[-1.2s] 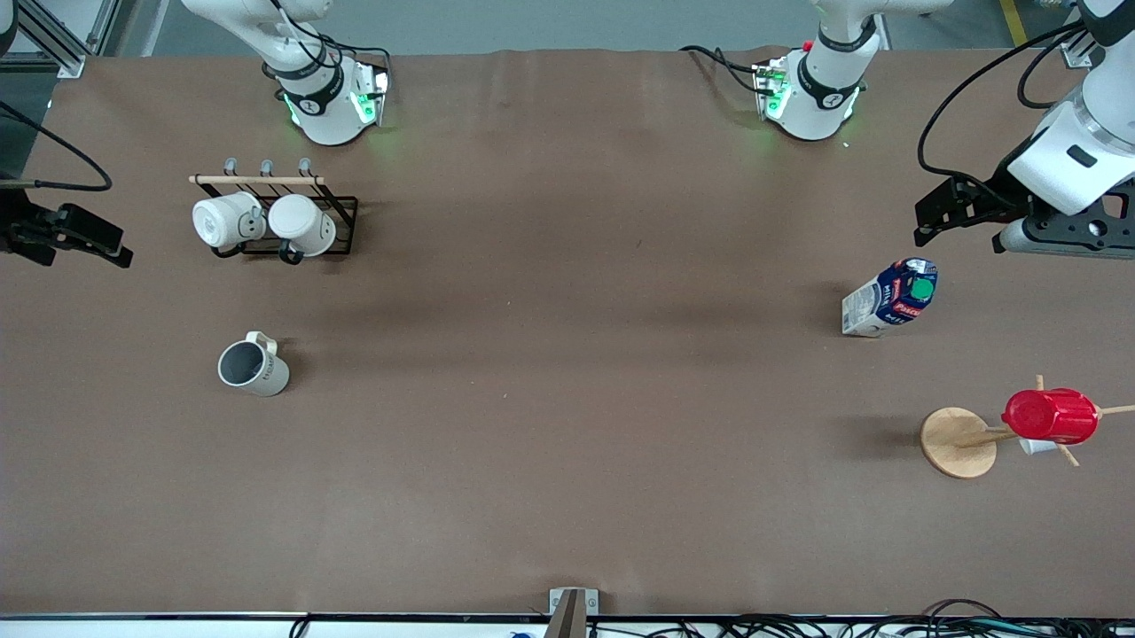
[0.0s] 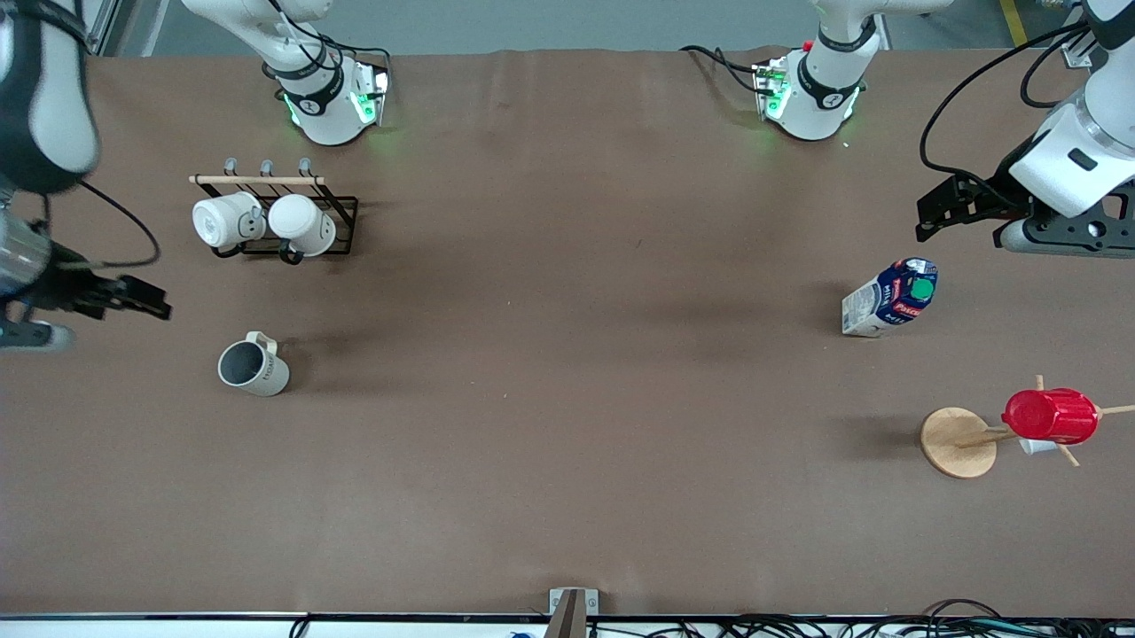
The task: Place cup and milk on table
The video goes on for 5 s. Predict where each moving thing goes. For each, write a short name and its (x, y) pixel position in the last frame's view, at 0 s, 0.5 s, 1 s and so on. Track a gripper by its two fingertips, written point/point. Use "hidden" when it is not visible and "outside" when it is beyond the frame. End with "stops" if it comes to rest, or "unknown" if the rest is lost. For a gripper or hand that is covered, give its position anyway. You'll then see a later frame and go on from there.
grey-white mug: (254, 365) (254, 365) (254, 365) (253, 365) (255, 363) (366, 346) (477, 330) (568, 316) (579, 312) stops
blue and white milk carton: (888, 298) (888, 298) (888, 298) (888, 298) (888, 298) (890, 302) (873, 307) (850, 314) (742, 304) (659, 300) (643, 301)
robot's left gripper: (921, 237)/(992, 241) (940, 258)/(1004, 263) (924, 279)/(981, 286) (897, 284)/(949, 291) (890, 289)/(940, 295) (898, 292)/(930, 296) (922, 296)/(932, 298) (856, 289)/(867, 292) (743, 276)/(753, 278) (657, 280)/(665, 282) (631, 287)/(639, 288)
robot's right gripper: (105, 312)/(165, 313) (177, 353)/(227, 355) (200, 364)/(246, 364) (221, 366)/(236, 366) (220, 367)/(223, 367) (336, 352)/(339, 352) (509, 313)/(512, 313) (550, 312)/(553, 312) (549, 310)/(573, 314) (448, 306)/(502, 321) (249, 326)/(312, 345)

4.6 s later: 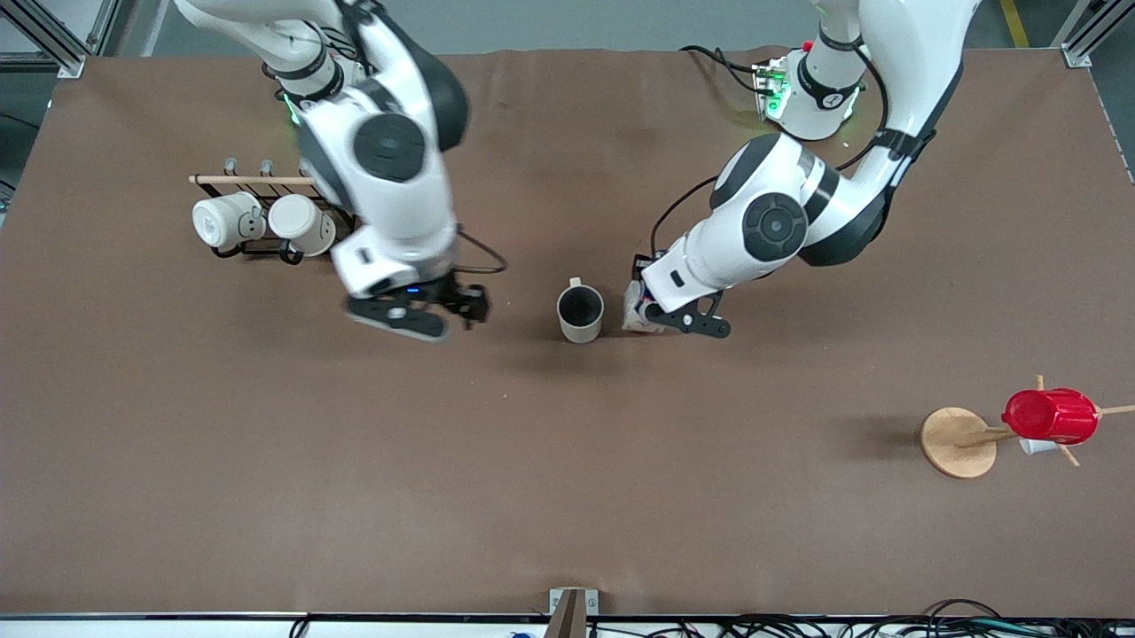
robot's left gripper: (649, 282)/(657, 284) (631, 287)/(640, 289) (638, 293)/(646, 295) (635, 293)/(644, 294) (630, 290)/(640, 292) (618, 290)/(653, 297) (626, 294)/(678, 304) (754, 293)/(816, 293) (884, 274)/(951, 277) (957, 239)/(1032, 243) (952, 238)/(1027, 242)
robot's right gripper: (409, 309)/(466, 324) (214, 328)/(277, 346) (87, 286)/(155, 294) (63, 265)/(130, 272) (61, 265)/(130, 270) (55, 262)/(125, 267) (56, 261)/(126, 267) (62, 254)/(132, 258) stops

